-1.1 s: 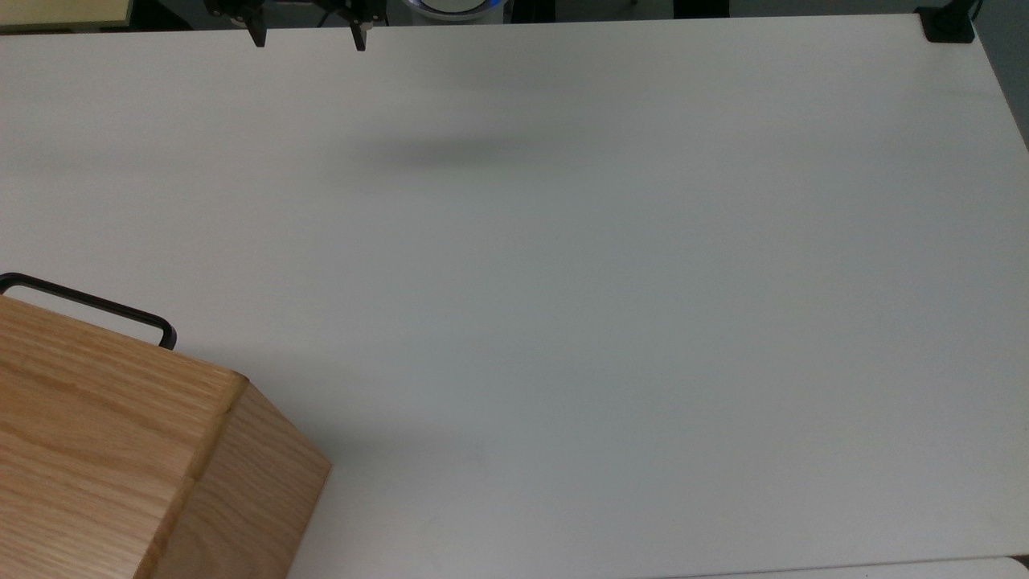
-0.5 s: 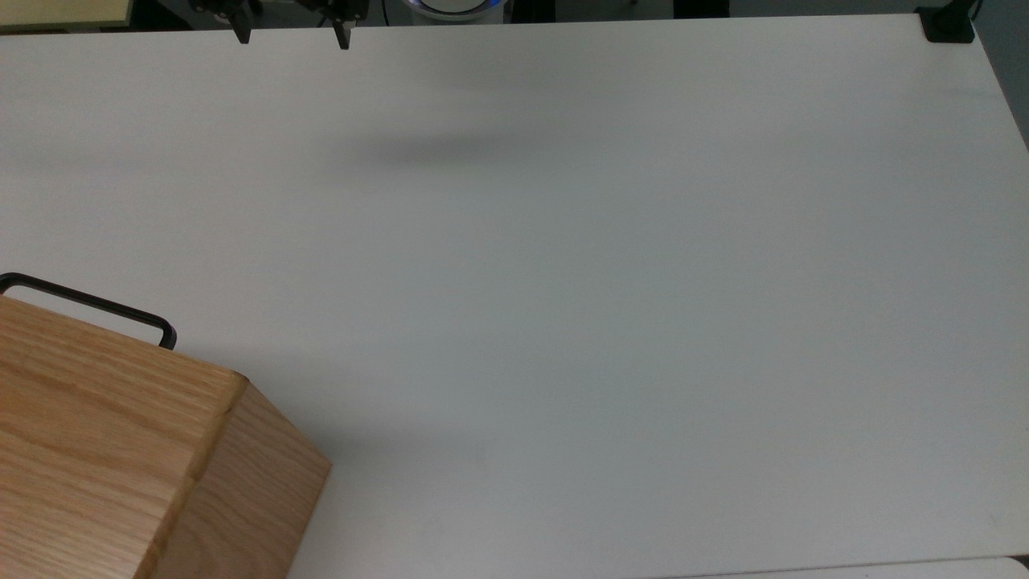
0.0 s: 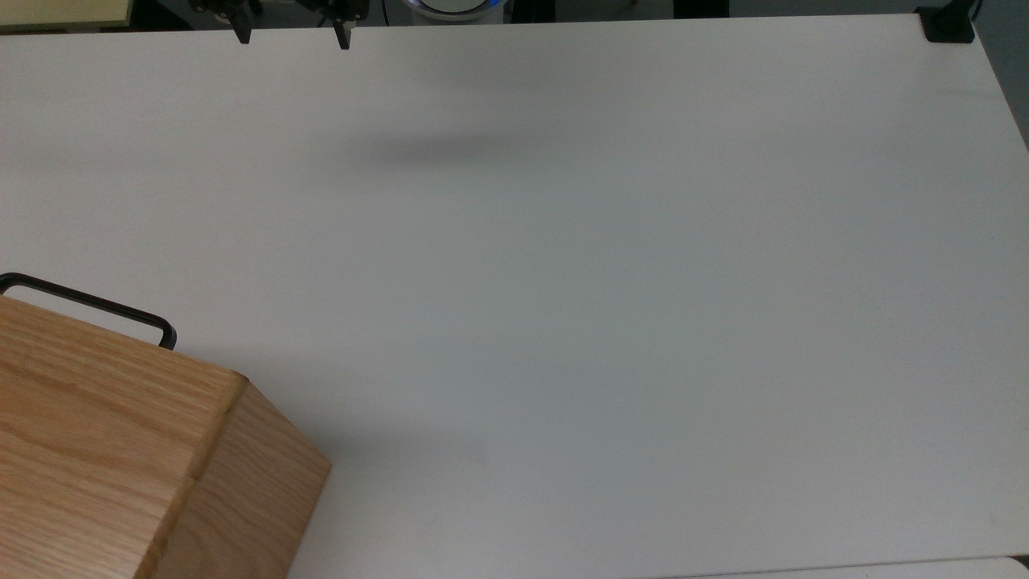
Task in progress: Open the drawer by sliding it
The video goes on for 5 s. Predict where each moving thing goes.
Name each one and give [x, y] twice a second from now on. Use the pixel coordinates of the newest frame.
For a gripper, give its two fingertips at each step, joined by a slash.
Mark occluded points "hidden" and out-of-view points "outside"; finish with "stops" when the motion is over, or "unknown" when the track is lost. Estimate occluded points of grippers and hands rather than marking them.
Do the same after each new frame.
gripper: [252, 42]/[342, 47] [254, 43]/[345, 47] [254, 43]/[345, 47] [252, 42]/[342, 47] [231, 49]/[320, 62] [209, 48]/[286, 65] [175, 66]/[195, 99] [160, 130]/[123, 168] [133, 149]/[81, 180] [118, 167]/[67, 194] [103, 217]/[50, 245]

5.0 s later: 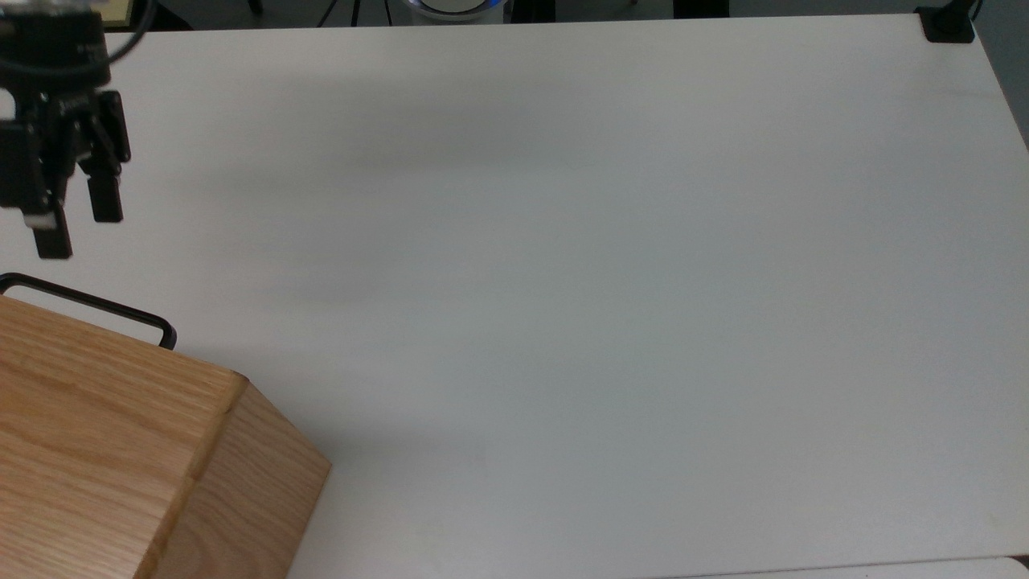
wooden drawer with black handle: [68, 450] [68, 450] [68, 450] [68, 450] [72, 441] [90, 397] [111, 328] [129, 265] [143, 229] [155, 202] [159, 199]
wooden cabinet: [105, 482] [105, 482] [105, 482] [105, 482] [105, 482] [104, 478] [101, 469] [100, 460] stops
gripper: [106, 222]/[54, 252] [118, 257]/[79, 287] [103, 287]/[67, 312] [85, 309]/[74, 317] [85, 306]/[74, 314] [106, 264]/[97, 272] [138, 194]/[133, 202] [153, 135]/[151, 144] [166, 112]/[164, 120] [185, 79]/[188, 92] [190, 38]/[219, 67]

